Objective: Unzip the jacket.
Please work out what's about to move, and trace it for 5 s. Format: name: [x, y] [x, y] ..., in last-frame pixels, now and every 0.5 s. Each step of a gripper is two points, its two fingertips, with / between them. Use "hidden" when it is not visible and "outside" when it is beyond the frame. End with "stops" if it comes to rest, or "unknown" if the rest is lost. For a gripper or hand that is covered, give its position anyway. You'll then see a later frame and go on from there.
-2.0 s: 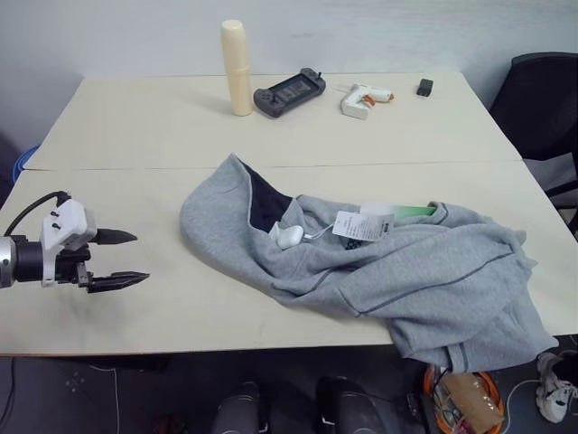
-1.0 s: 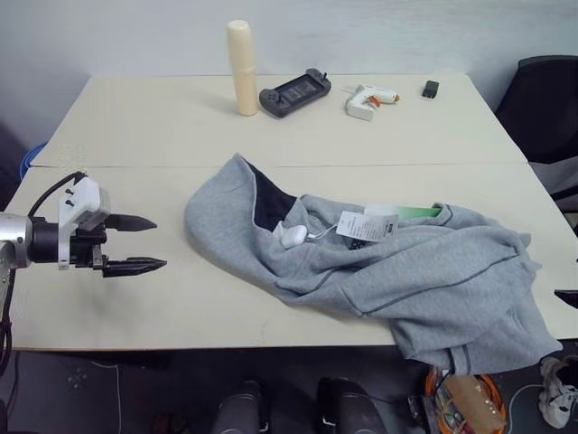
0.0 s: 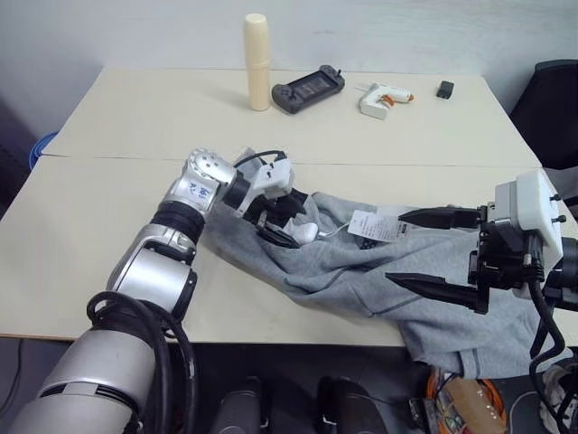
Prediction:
white earbud case: [304, 234] [304, 234] [304, 231] [303, 224] [307, 222] [306, 222] [308, 218] [312, 211] [144, 155] [20, 242] [45, 250]
left gripper: [307, 213]/[300, 246] [313, 217]/[312, 247] [310, 210]/[311, 233] [308, 183]/[310, 200] [305, 195]/[308, 217] [308, 208]/[306, 237] [310, 206]/[312, 228] [312, 198]/[313, 212] [148, 152]/[143, 165] [27, 237]/[33, 248] [51, 239]/[56, 259]
right gripper: [397, 217]/[385, 275] [395, 216]/[379, 271] [393, 216]/[375, 270] [388, 218]/[370, 273] [379, 214]/[364, 268] [375, 220]/[360, 271] [376, 216]/[361, 268] [374, 212]/[361, 266] [348, 205]/[337, 257] [311, 212]/[308, 264] [318, 222]/[315, 272]

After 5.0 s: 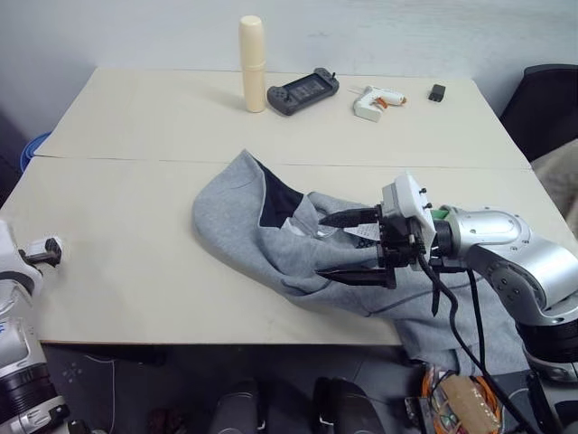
white earbud case: [45, 250] [51, 250] [45, 252] [47, 251] [49, 250] [49, 250] [49, 250] [49, 250] [52, 249] [59, 244] [57, 246]
grey hooded jacket: [387, 263] [390, 264] [386, 263] [387, 263] [388, 263] [388, 263] [388, 263] [388, 263] [390, 263] [394, 266] [395, 277]
left gripper: [51, 239]/[56, 259] [138, 163]/[172, 190] [297, 244]/[288, 292] [295, 241]/[286, 290] [295, 238]/[287, 287] [304, 230]/[297, 280] [303, 227]/[298, 277] [303, 227]/[298, 277] [305, 224]/[300, 274] [318, 224]/[309, 274] [320, 230]/[309, 279]
right gripper: [318, 222]/[315, 272] [403, 240]/[393, 288] [467, 241]/[461, 289] [462, 236]/[456, 270] [466, 231]/[460, 258] [496, 225]/[488, 257] [486, 230]/[484, 236] [483, 227]/[480, 241] [499, 238]/[496, 243] [473, 363]/[471, 370] outside

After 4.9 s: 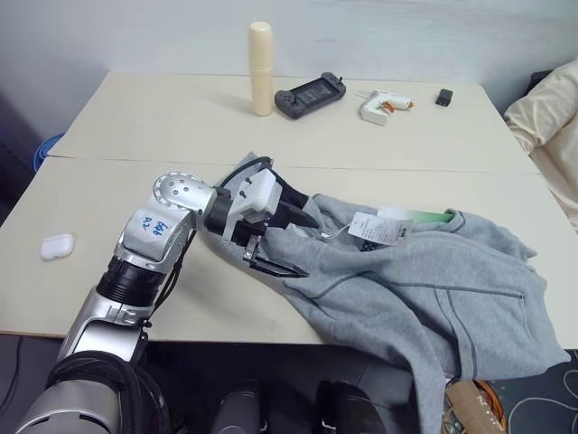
white earbud case: [57, 246] [57, 246] [58, 246] [51, 252] [49, 253] [50, 252] [50, 251] [49, 252] [43, 255] [46, 253] [42, 256]
grey hooded jacket: [396, 276] [392, 280] [391, 280] [385, 277] [378, 277] [359, 283] [341, 289] [330, 292] [330, 290] [331, 290] [329, 285]
left gripper: [320, 226]/[310, 276] [320, 244]/[306, 290] [323, 269]/[305, 314] [324, 290]/[307, 323] [303, 296]/[298, 306] [282, 287]/[273, 311] [262, 278]/[248, 315] [269, 245]/[256, 287] [312, 209]/[302, 242] [303, 213]/[299, 238] [289, 214]/[288, 222]
right gripper: outside [504, 395]/[508, 402] [543, 343]/[540, 382] [518, 336]/[517, 368] [504, 339]/[506, 351] [479, 332]/[482, 362] [455, 324]/[458, 373] [458, 266]/[449, 317] [476, 218]/[454, 251] [457, 236]/[441, 258] [444, 228]/[439, 234]

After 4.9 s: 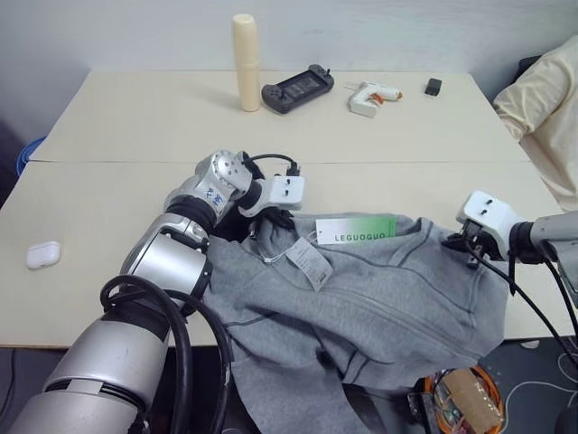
white earbud case: [43, 255] [34, 261] [31, 263] [30, 264] [34, 260] [38, 258] [34, 260] stops
grey hooded jacket: [330, 288] [328, 273] stops
left gripper: [294, 220]/[294, 228] [267, 191]/[265, 197] [250, 184]/[255, 197] [250, 194]/[251, 220] [249, 217]/[243, 255] [254, 215]/[250, 251] [258, 210]/[256, 247] [265, 210]/[263, 247] [272, 211]/[270, 247] [276, 219]/[275, 251] [271, 225]/[269, 251]
right gripper: [447, 238]/[441, 243] [434, 189]/[430, 195] [441, 182]/[438, 190] [422, 177]/[413, 203] [350, 184]/[333, 230] [289, 204]/[278, 246] [293, 192]/[283, 238] [306, 197]/[298, 227] [319, 201]/[313, 216] [339, 208]/[334, 213] [360, 215]/[355, 219]

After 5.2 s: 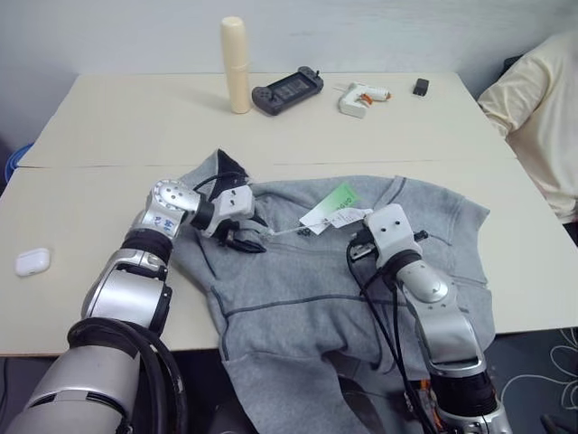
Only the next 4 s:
left gripper: [268, 227]/[266, 250] [255, 224]/[254, 247] [268, 231]/[266, 253] [266, 231]/[264, 252] [264, 229]/[262, 252] [263, 228]/[262, 250] [261, 225]/[262, 246] stops
right gripper: [368, 217]/[363, 222] [350, 220]/[344, 228] [312, 216]/[305, 253] [327, 219]/[322, 263] [321, 220]/[316, 261] [308, 214]/[303, 250] outside outside outside

